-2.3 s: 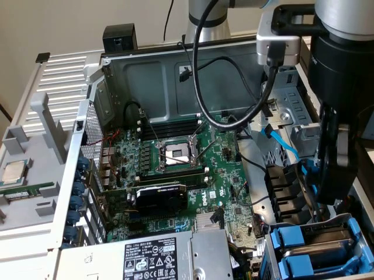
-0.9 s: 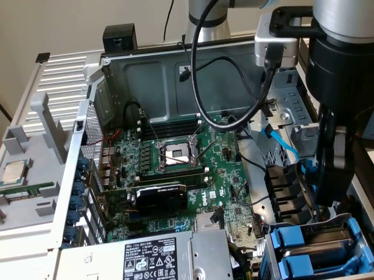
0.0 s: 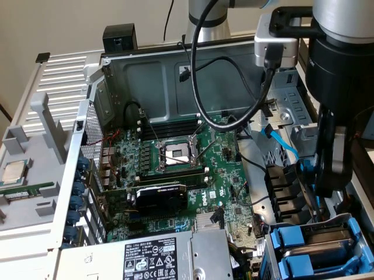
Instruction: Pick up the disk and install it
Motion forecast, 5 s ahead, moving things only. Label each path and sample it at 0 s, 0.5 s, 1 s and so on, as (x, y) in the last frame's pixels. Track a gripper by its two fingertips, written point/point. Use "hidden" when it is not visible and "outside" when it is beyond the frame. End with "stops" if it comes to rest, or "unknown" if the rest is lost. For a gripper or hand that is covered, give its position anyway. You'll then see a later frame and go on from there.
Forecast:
black two-finger gripper: (323, 195)/(321, 183) (320, 193)/(318, 182) (318, 192)/(315, 181) (316, 190)/(313, 180) (317, 191)/(313, 178) (318, 192)/(313, 175) (319, 193)/(313, 172) (319, 194)/(312, 170) (320, 195)/(312, 168) (320, 196)/(311, 165) (320, 197)/(311, 163)

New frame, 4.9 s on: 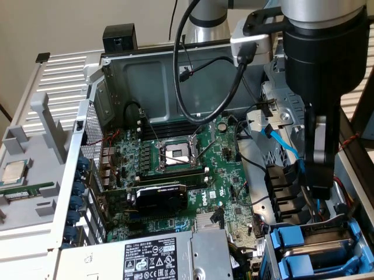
black two-finger gripper: (320, 197)/(311, 163) (320, 197)/(311, 163) (320, 198)/(310, 164) (319, 198)/(310, 164) (319, 198)/(310, 164) (319, 199)/(310, 165) (318, 197)/(309, 163) (319, 192)/(310, 158) (321, 185)/(311, 151) (324, 175)/(314, 142) (328, 163)/(319, 129)

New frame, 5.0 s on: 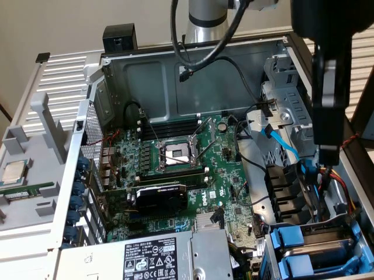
black two-finger gripper: (328, 163)/(319, 129) (334, 151)/(324, 117) (336, 146)/(327, 112) (336, 145)/(327, 111) (336, 146)/(327, 112) (338, 149)/(329, 115) (341, 152)/(332, 118) (341, 151)/(333, 117) (339, 150)/(331, 116) (337, 151)/(328, 118) (334, 158)/(325, 126)

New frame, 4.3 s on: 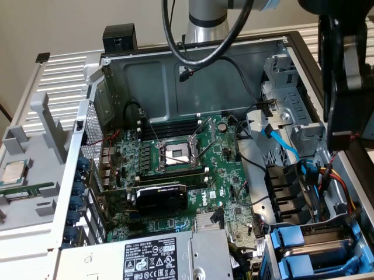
black two-finger gripper: (338, 149)/(330, 116) (335, 155)/(327, 123) (332, 162)/(324, 130) (328, 164)/(317, 134) (324, 165)/(312, 136) (323, 163)/(311, 135) (328, 165)/(315, 136) (333, 168)/(319, 138) (339, 172)/(324, 141) (344, 182)/(328, 150) (349, 185)/(333, 153)

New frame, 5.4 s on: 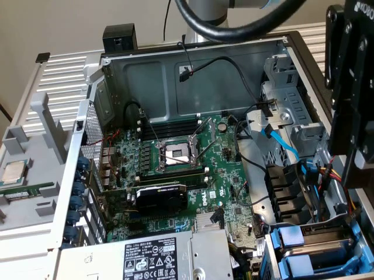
black two-finger gripper: (354, 187)/(338, 154) (360, 188)/(343, 154) (365, 195)/(347, 160) (367, 197)/(348, 162) (369, 197)/(348, 162) (370, 197)/(348, 162) (371, 196)/(348, 161) (372, 196)/(347, 161) (372, 197)/(344, 162) (366, 193)/(339, 159) (365, 195)/(337, 159)

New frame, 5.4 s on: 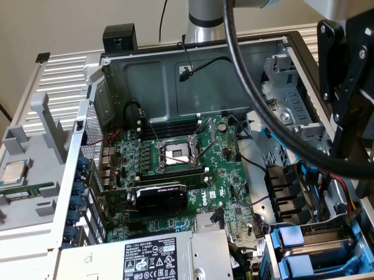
black two-finger gripper: (364, 197)/(337, 160) (363, 204)/(336, 167) (362, 212)/(336, 174) (361, 220)/(336, 181) (361, 221)/(335, 183) (362, 222)/(336, 184) (365, 227)/(340, 187) (371, 229)/(344, 189) (373, 231)/(346, 190) stops

